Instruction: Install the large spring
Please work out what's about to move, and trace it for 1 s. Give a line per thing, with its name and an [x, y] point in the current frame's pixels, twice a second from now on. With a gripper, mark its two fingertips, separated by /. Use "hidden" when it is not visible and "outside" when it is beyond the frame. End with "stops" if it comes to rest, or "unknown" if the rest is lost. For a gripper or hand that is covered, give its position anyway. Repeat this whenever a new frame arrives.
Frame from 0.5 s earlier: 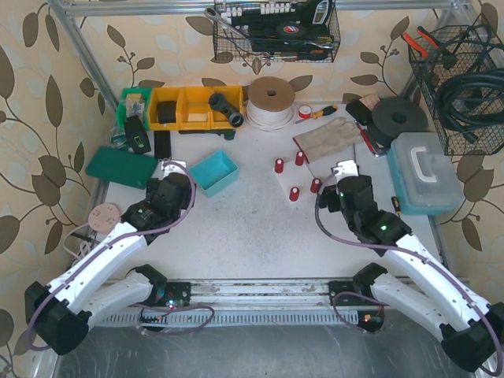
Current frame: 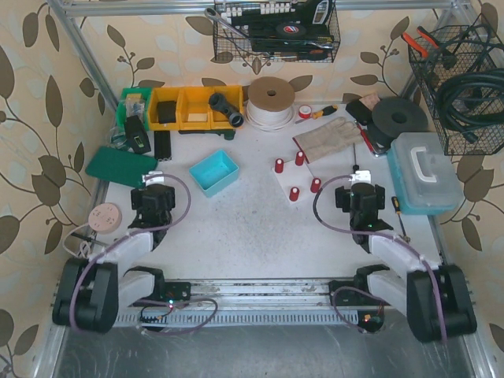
robot's right gripper: [343, 187]/[374, 187] [343, 170]/[372, 171] [342, 168]/[371, 168]

